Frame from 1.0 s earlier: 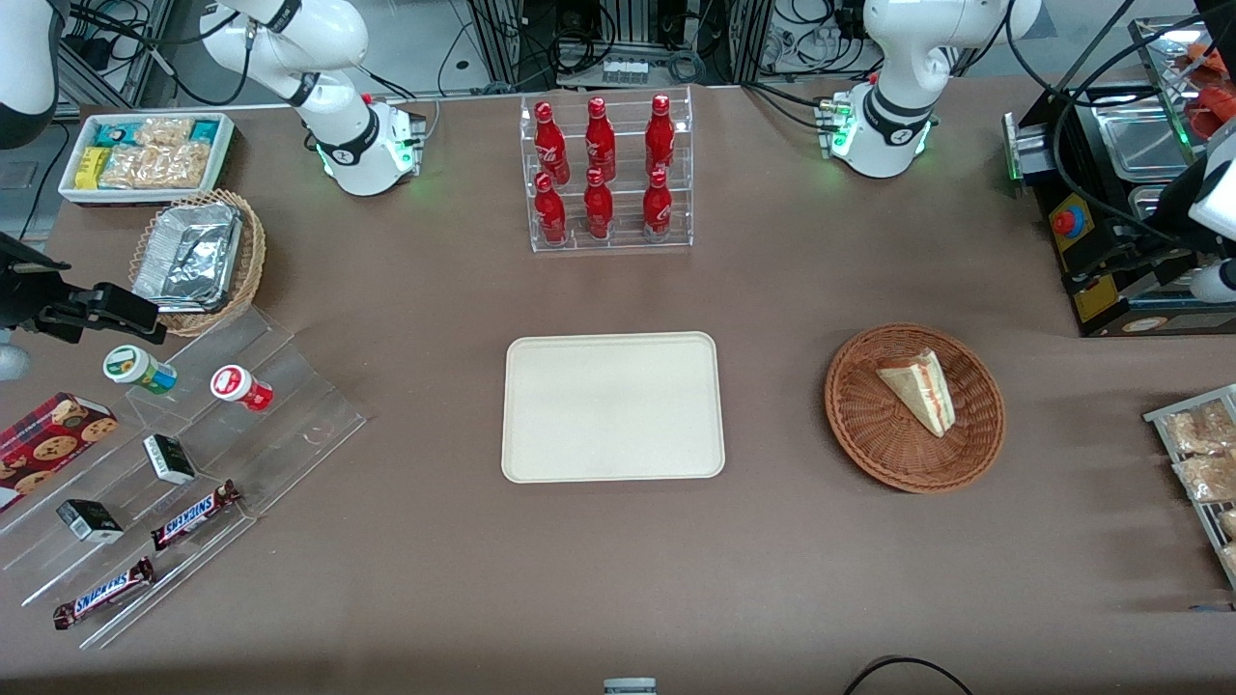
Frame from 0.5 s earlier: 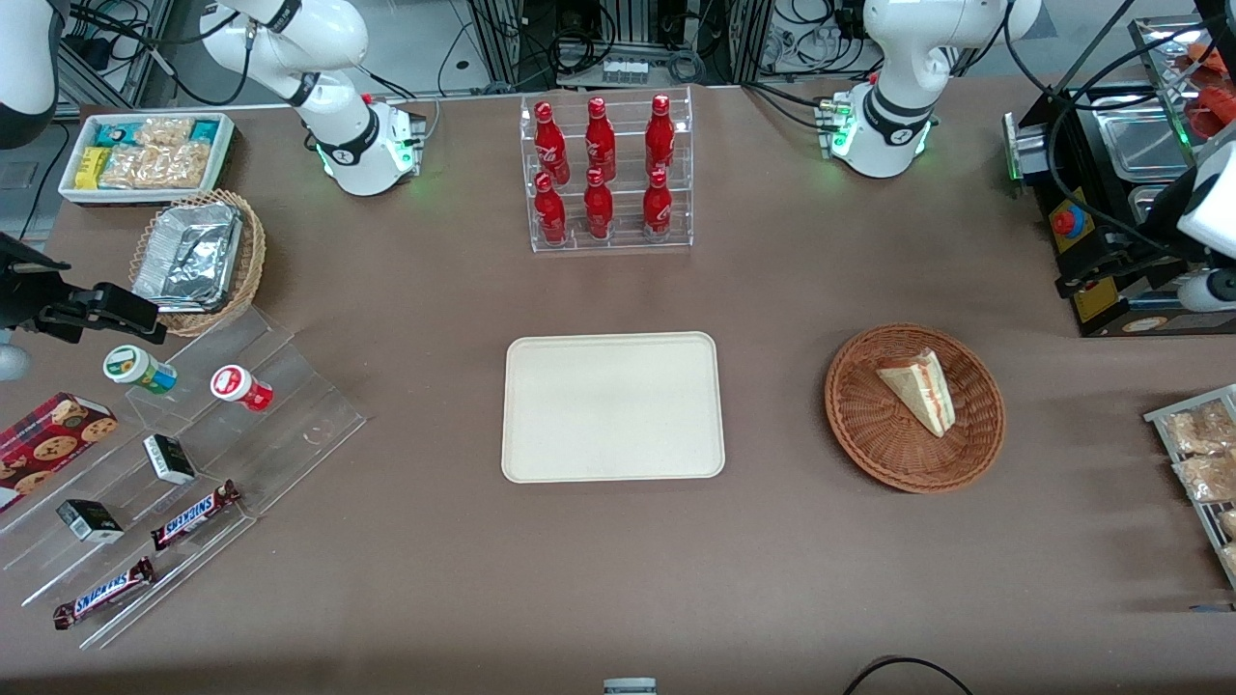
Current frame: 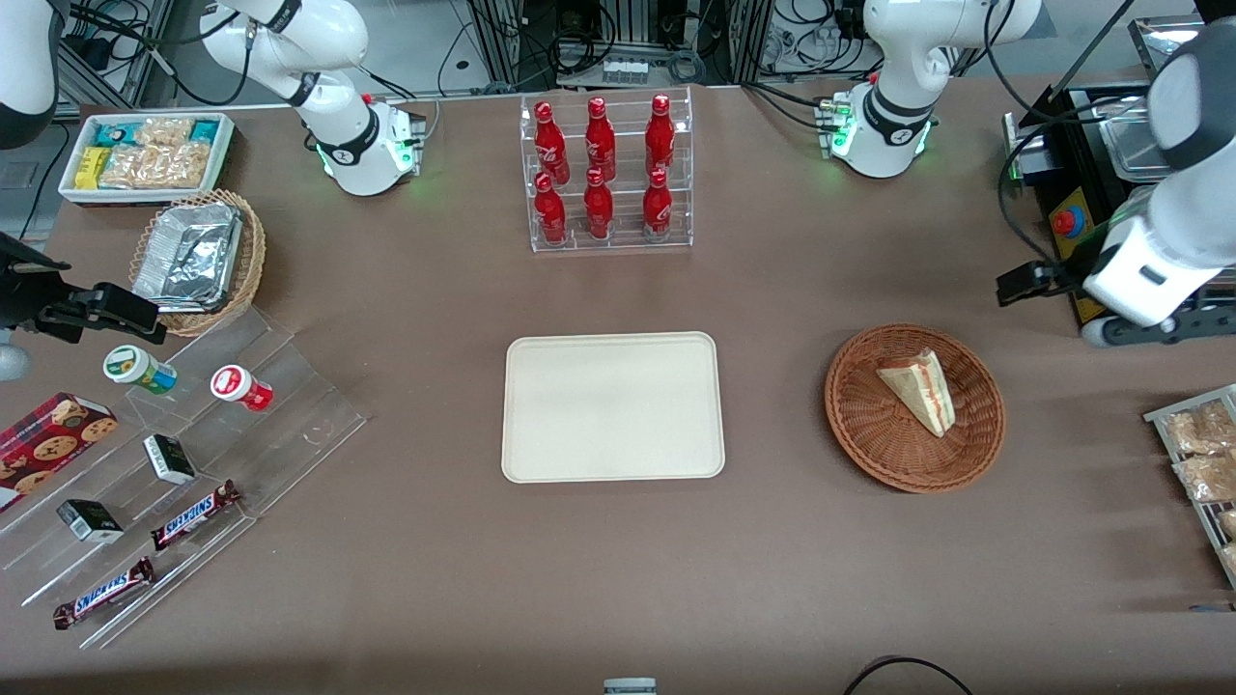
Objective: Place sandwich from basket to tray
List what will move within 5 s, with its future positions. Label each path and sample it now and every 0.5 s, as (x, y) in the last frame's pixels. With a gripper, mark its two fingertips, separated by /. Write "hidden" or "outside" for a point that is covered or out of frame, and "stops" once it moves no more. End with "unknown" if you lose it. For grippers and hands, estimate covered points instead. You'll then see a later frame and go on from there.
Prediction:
triangular sandwich: (921, 390) (921, 390) (921, 390) (921, 390) (921, 390) (921, 390) (923, 394) (912, 403) (841, 405) (747, 405) (675, 407)
gripper: (1004, 299)/(1074, 291) (965, 335)/(1024, 323) (942, 358)/(992, 339) (917, 381)/(961, 353) (910, 393)/(951, 365) (902, 391)/(938, 366) (910, 383)/(923, 374) (924, 386)/(933, 382) (829, 373)/(839, 370) (727, 372)/(736, 371) (671, 381)/(680, 381)

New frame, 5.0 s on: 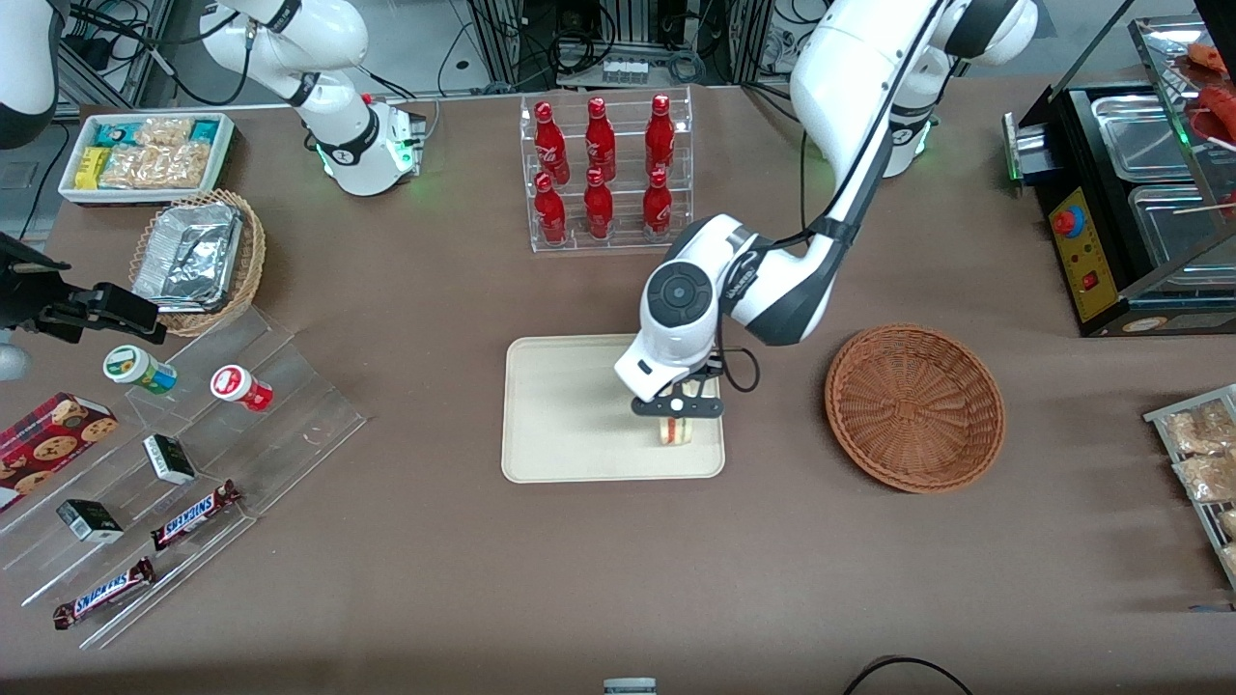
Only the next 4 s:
gripper: (674, 381)/(683, 381) (656, 386)/(665, 386) (655, 390)/(663, 391) (645, 393)/(668, 395) (628, 395)/(680, 400) (629, 404)/(685, 408) (674, 435)/(734, 433) (768, 445)/(834, 438) (851, 421)/(920, 406)

